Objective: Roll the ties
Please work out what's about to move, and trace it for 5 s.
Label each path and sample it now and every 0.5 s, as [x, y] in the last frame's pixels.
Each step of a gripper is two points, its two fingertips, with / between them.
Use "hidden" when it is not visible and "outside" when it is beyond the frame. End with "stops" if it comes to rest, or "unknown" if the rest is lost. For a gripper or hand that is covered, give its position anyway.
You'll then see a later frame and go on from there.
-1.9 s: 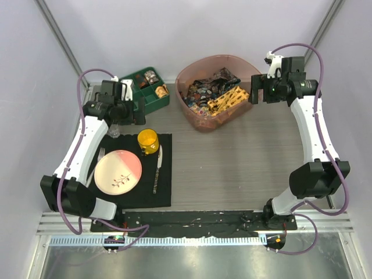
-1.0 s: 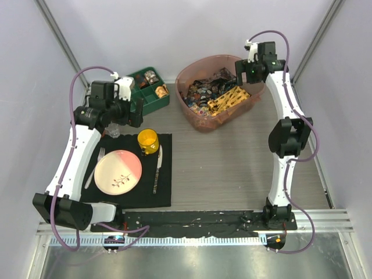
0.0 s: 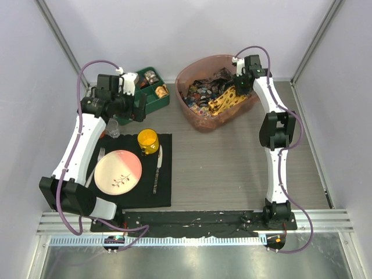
yellow patterned tie: [228, 99] [231, 76] [238, 100] [239, 159] [232, 176] [232, 176] [233, 175] [232, 175] [232, 177] [231, 175] [227, 170]
robot's left gripper: [125, 110]/[145, 115] [126, 109]/[146, 114] [133, 108]/[152, 118] [139, 129]/[154, 144] [140, 141]/[153, 156] [142, 145]/[155, 159] [144, 147]/[156, 160] [161, 164]/[166, 181] [205, 172]/[210, 188] [211, 178]/[211, 178] [193, 174]/[193, 174]
robot's right gripper: [236, 95]/[239, 94] [238, 72]/[238, 72] [254, 64]/[255, 64] [241, 154]/[242, 154] [250, 154]/[258, 150] [238, 177]/[241, 164] [236, 207]/[232, 197] [239, 164]/[239, 164] [249, 172]/[254, 160] [244, 179]/[247, 168] [225, 195]/[224, 184]

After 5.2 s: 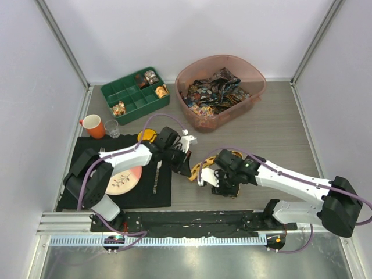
yellow patterned tie: [226, 167] [230, 158] [231, 159] [237, 162] [241, 165] [240, 165] [234, 164] [238, 161] [241, 159] [243, 160] [248, 160]
robot's left gripper: [191, 175]/[191, 175] [183, 173]/[183, 173] [178, 171]/[179, 172] [178, 170]/[178, 170] [171, 168]/[172, 168] [171, 166]/[171, 166] [168, 167]/[168, 168] [164, 159]/[172, 166] [178, 161]/[181, 177] [182, 171]/[182, 173] [181, 151]/[181, 152]
robot's right gripper: [224, 195]/[224, 187] [268, 172]/[269, 167] [271, 148]/[279, 137] [237, 164]/[238, 162] [289, 173]/[293, 160] [273, 153]/[280, 143] [287, 185]/[288, 183] [296, 155]/[305, 143] [281, 167]/[289, 157] [284, 170]/[289, 165] [290, 170]/[294, 166]

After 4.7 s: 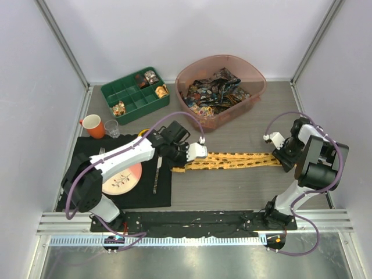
yellow patterned tie: [244, 160] [250, 159] [251, 159] [252, 160] [258, 161] [264, 160] [263, 160] [265, 159] [264, 160] [267, 162] [271, 164]
robot's left gripper: [183, 166]/[183, 166] [180, 153]/[183, 158] [181, 145]/[183, 163] [187, 146]/[188, 164] [203, 153]/[202, 170] [199, 147]/[199, 164] [188, 163]/[188, 168] [193, 163]/[192, 172] [192, 140]/[194, 160] [189, 136]/[195, 156] [190, 131]/[199, 152]
robot's right gripper: [287, 171]/[291, 166] [290, 167]/[294, 163] [286, 156]/[291, 152] [275, 163]/[279, 160] [296, 167]/[300, 165] [276, 148]/[280, 145] [255, 165]/[258, 163] [272, 171]/[275, 169] [263, 156]/[266, 154] [271, 165]/[274, 164] [274, 144]/[284, 138]

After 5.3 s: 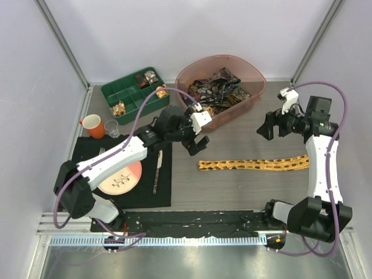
yellow patterned tie: [271, 164] [271, 164] [271, 164] [271, 164] [271, 164] [271, 164] [273, 164] [276, 164] [278, 164] stops
robot's left gripper: [197, 127]/[207, 147] [197, 148]/[201, 167] [199, 141]/[204, 154] [198, 120]/[207, 128] [188, 121]/[196, 137] [195, 152]/[198, 169] [197, 158]/[199, 171] [199, 159]/[201, 172] [200, 162]/[201, 170] [212, 157]/[213, 165] [218, 158]/[219, 165]
robot's right gripper: [258, 130]/[273, 122] [237, 153]/[241, 154] [234, 155]/[236, 156] [237, 156]/[239, 157] [233, 158]/[235, 159] [230, 164]/[232, 165] [228, 162]/[230, 163] [224, 165]/[226, 166] [220, 162]/[222, 163] [218, 165]/[219, 166] [219, 165]/[220, 166]

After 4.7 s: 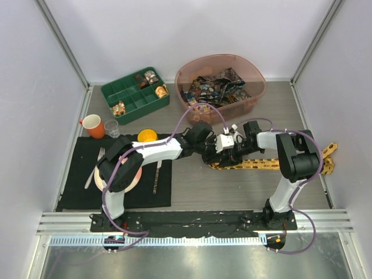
robot's left gripper: [219, 154]/[221, 162] [216, 160]/[217, 168] [218, 159]/[219, 167] [217, 155]/[218, 168] [210, 159]/[211, 167] [216, 159]/[216, 164] [216, 158]/[217, 167] [220, 156]/[221, 170] [213, 165]/[212, 170] [212, 165]/[212, 170] [205, 161]/[206, 174]
robot's right gripper: [218, 165]/[219, 166] [220, 162]/[223, 164] [217, 159]/[221, 162] [219, 161]/[219, 161] [220, 161]/[221, 161] [220, 157]/[225, 161] [224, 163]/[224, 163] [224, 163]/[224, 163] [219, 166]/[220, 166] stops

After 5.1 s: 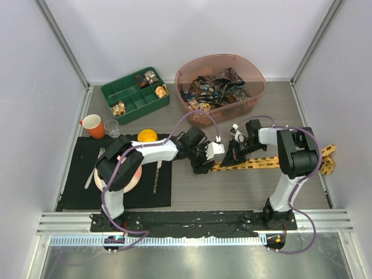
robot's left gripper: [206, 160]/[208, 173] [216, 160]/[217, 166] [222, 162]/[223, 167] [217, 164]/[218, 168] [217, 164]/[217, 168] [217, 164]/[218, 168] [216, 158]/[218, 173] [220, 158]/[222, 172] [212, 166]/[212, 171] [209, 160]/[211, 172] [208, 158]/[210, 171]

